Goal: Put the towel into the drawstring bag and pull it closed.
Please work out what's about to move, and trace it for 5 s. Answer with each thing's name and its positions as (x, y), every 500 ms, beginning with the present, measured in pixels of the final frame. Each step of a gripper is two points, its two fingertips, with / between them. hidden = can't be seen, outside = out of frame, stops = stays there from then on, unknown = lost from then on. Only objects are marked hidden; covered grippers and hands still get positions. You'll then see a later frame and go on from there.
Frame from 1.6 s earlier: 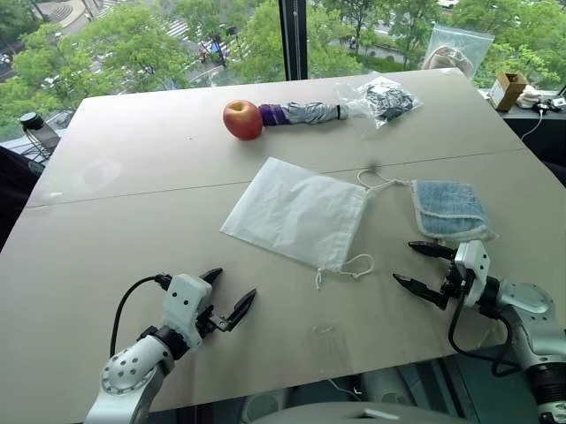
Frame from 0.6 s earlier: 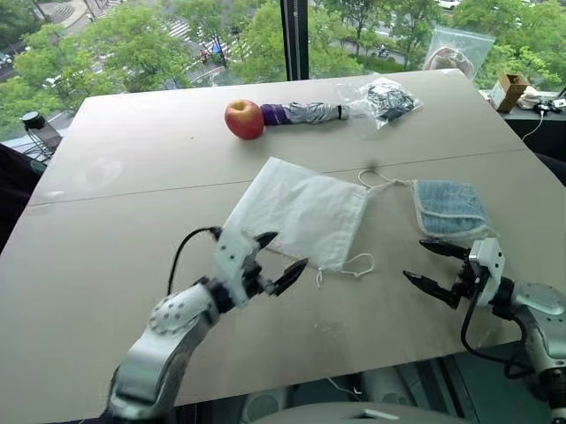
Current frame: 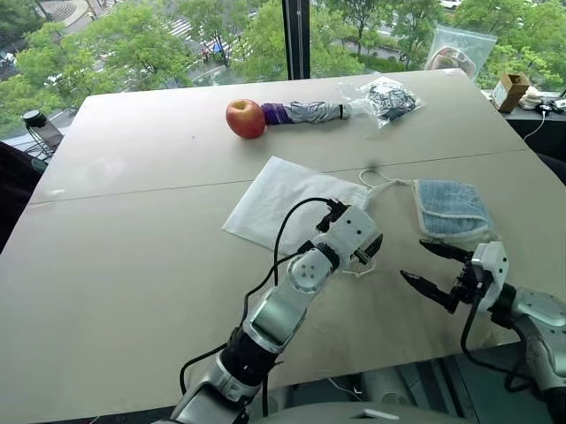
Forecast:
white drawstring bag: (298, 213) (298, 213) (298, 213) (298, 213) (297, 212) (274, 209) (195, 211) (173, 220) (173, 220) (170, 217) (162, 211)
left gripper: (356, 220)/(382, 235) (348, 224)/(364, 234) (342, 227)/(353, 234) (346, 225)/(367, 238) (348, 227)/(364, 240) (329, 227)/(334, 231) (247, 225)/(259, 232) (213, 230)/(252, 247) (202, 223)/(245, 237) (184, 225)/(229, 234) (168, 225)/(215, 234)
right gripper: (400, 271)/(419, 240) (402, 273)/(422, 243) (404, 274)/(425, 244) (405, 272)/(426, 242) (405, 273)/(426, 243) (401, 270)/(421, 240) (382, 260)/(400, 229) (353, 249)/(365, 213) (345, 248)/(356, 211) stops

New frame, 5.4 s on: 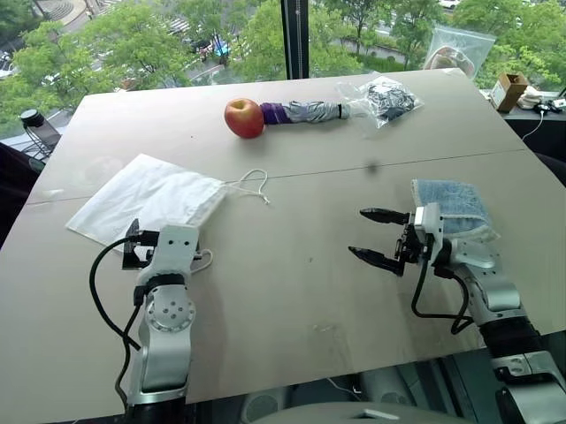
white drawstring bag: (149, 204) (144, 201) (161, 188) (184, 173) (190, 178) (192, 180) (195, 175) (222, 170) (239, 175) (246, 178) (254, 183)
folded blue towel: (450, 209) (450, 209) (452, 210) (455, 211) (457, 213) (457, 215) (415, 216) (326, 199) (288, 197) stops
left gripper: (137, 218)/(191, 228) (175, 225)/(181, 226) (175, 207)/(180, 208) (176, 185)/(180, 185) (181, 187)/(186, 188) (174, 185)/(179, 186) (175, 181)/(180, 182) (212, 171)/(217, 173) (248, 171)/(253, 174) (266, 176)/(272, 178) (273, 180)/(278, 182)
right gripper: (348, 246)/(359, 210) (348, 246)/(361, 209) (387, 227)/(406, 200) (433, 207)/(462, 190) (436, 216)/(461, 200) (449, 213)/(458, 204) (405, 212)/(407, 207) (326, 196)/(329, 190) (284, 193)/(288, 187) (279, 188)/(287, 181) (284, 187)/(300, 180)

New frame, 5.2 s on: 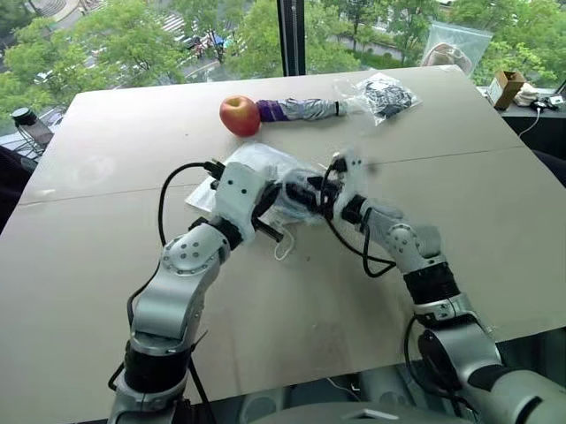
folded blue towel: (287, 193) (284, 193) (280, 190) (279, 189) (278, 189) (278, 190) (278, 191) (279, 191) (280, 191) (278, 191) (273, 190)
left gripper: (276, 181)/(281, 184) (270, 180)/(276, 183) (268, 184)/(275, 185) (269, 187)/(275, 189) (268, 188)/(274, 191) (266, 188)/(272, 190) (264, 187)/(270, 190) (228, 193)/(244, 199) (236, 228)/(251, 235) (253, 227)/(266, 235) (233, 225)/(237, 231)
right gripper: (286, 186)/(306, 179) (283, 204)/(304, 192) (284, 198)/(301, 187) (290, 212)/(306, 195) (309, 203)/(322, 187) (336, 177)/(345, 168) (363, 151)/(368, 149) (360, 146)/(365, 145) (355, 149)/(360, 148) (354, 151)/(358, 150) (360, 148)/(364, 147)

